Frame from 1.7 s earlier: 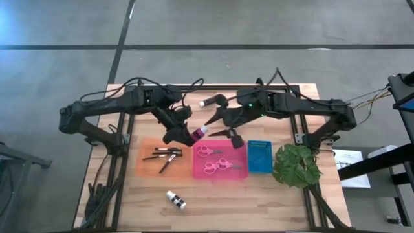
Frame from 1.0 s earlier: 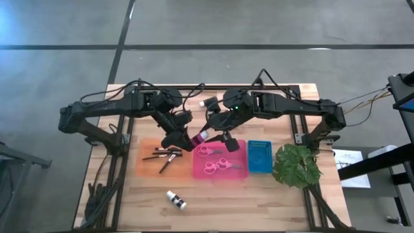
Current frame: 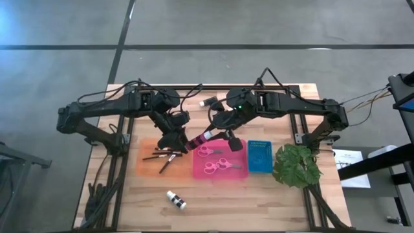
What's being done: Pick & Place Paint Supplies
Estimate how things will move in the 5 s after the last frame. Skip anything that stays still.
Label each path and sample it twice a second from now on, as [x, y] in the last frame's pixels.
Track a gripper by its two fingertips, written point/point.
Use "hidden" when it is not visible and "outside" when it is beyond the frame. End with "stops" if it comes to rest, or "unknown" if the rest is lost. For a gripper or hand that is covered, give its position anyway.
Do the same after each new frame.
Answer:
magenta paint bottle: [199, 140] [231, 141] [253, 145] [259, 143] [256, 135] [255, 136] [258, 134] [259, 139] [259, 145] stops
robot's left gripper: [189, 147]/[187, 153] [179, 146]/[177, 155] [178, 140]/[178, 150] [179, 139]/[180, 148] stops
robot's right gripper: [207, 139]/[205, 134] [234, 140]/[233, 136] [257, 144]/[257, 140] [265, 147]/[267, 143] [260, 135]/[261, 131] [257, 136]/[259, 132] [258, 133]/[260, 130] [269, 146]/[271, 142] [267, 149]/[269, 145] stops

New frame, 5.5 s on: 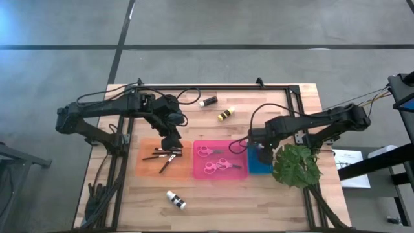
robot's left gripper: [180, 138]/[182, 147] [180, 139]/[182, 148] [180, 140]/[181, 149] [158, 179]/[153, 190] [169, 201]/[176, 201] [172, 210]/[182, 209] [173, 204]/[183, 201] [174, 203]/[183, 201] [174, 207]/[183, 206] [174, 214]/[179, 215] [186, 201]/[188, 206]
robot's right gripper: [264, 153]/[266, 145] [262, 151]/[265, 143] [238, 128]/[238, 119] [234, 124]/[235, 115] [239, 125]/[240, 115] [248, 123]/[246, 113] [253, 123]/[250, 112] [255, 124]/[252, 113] [255, 124]/[252, 113] [255, 124]/[251, 113] [251, 145]/[242, 136]

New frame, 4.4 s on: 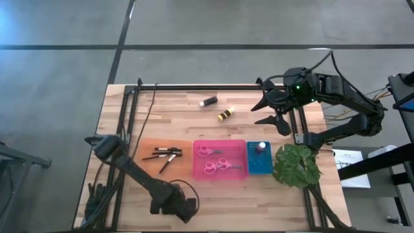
white paint bottle: hidden hidden [192, 171] [199, 167] [204, 162] [205, 160] [206, 159] [207, 161] [217, 146] hidden hidden
robot's left gripper: [173, 212]/[178, 212] [185, 206]/[188, 211] [188, 178]/[189, 184] [197, 175]/[199, 180] [203, 169]/[204, 174] [206, 166]/[207, 171] [206, 166]/[207, 171] [205, 164]/[207, 171] [167, 141]/[176, 152] [159, 127]/[171, 137] [161, 126]/[172, 136]
robot's right gripper: [254, 123]/[251, 112] [256, 142]/[246, 133] [228, 154]/[217, 146] [216, 156]/[205, 148] [215, 158]/[205, 150] [214, 158]/[204, 150] [212, 156]/[204, 150] [211, 155]/[207, 151] [216, 142]/[214, 138] [233, 139]/[235, 135] [253, 151]/[257, 149]

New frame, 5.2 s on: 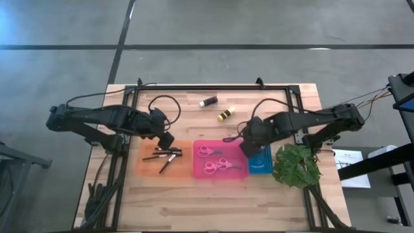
robot's left gripper: [162, 127]/[173, 137] [164, 128]/[175, 136] [165, 128]/[176, 136] [165, 128]/[176, 136] [166, 128]/[176, 136] [166, 128]/[177, 136] [166, 128]/[177, 136] [166, 128]/[177, 136] [174, 131]/[182, 142] [199, 117]/[209, 125] [218, 114]/[222, 124]
robot's right gripper: [252, 144]/[255, 142] [255, 143]/[258, 141] [253, 146]/[256, 143] [252, 143]/[256, 141] [252, 144]/[255, 141] [251, 144]/[254, 142] [250, 146]/[255, 141] [238, 132]/[243, 126] [237, 117]/[241, 112] [242, 107]/[246, 104] [250, 100]/[254, 97]

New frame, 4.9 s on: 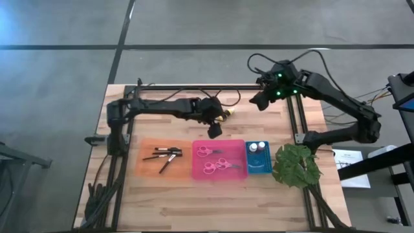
robot's left gripper: [216, 115]/[220, 124] [222, 110]/[227, 118] [221, 112]/[226, 120] [217, 114]/[223, 121] [219, 115]/[222, 119] [223, 120]/[224, 124] [220, 120]/[219, 122] [217, 118]/[216, 121] stops
robot's right gripper: [249, 102]/[253, 99] [255, 98]/[258, 95] [255, 98]/[259, 95] [255, 97]/[258, 94] [255, 97]/[258, 94] [255, 107]/[256, 101] [249, 116]/[247, 107] [236, 115]/[235, 105] stops

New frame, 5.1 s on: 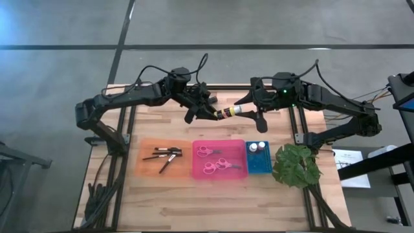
yellow paint bottle: [228, 113] [228, 113] [237, 118] [252, 140] hidden hidden hidden hidden hidden hidden [253, 162]
robot's left gripper: [219, 116]/[217, 119] [219, 116]/[217, 119] [217, 114]/[215, 122] [207, 111]/[206, 122] [196, 96]/[199, 108] [194, 103]/[197, 115] [193, 106]/[195, 118] stops
robot's right gripper: [235, 114]/[234, 105] [235, 114]/[234, 109] [238, 115]/[237, 110] [258, 137]/[258, 133] [263, 158]/[264, 153] [260, 159]/[263, 155] [256, 160]/[259, 157] [256, 158]/[259, 155] [255, 159]/[258, 155] [253, 160]/[257, 156] [248, 155]/[252, 149]

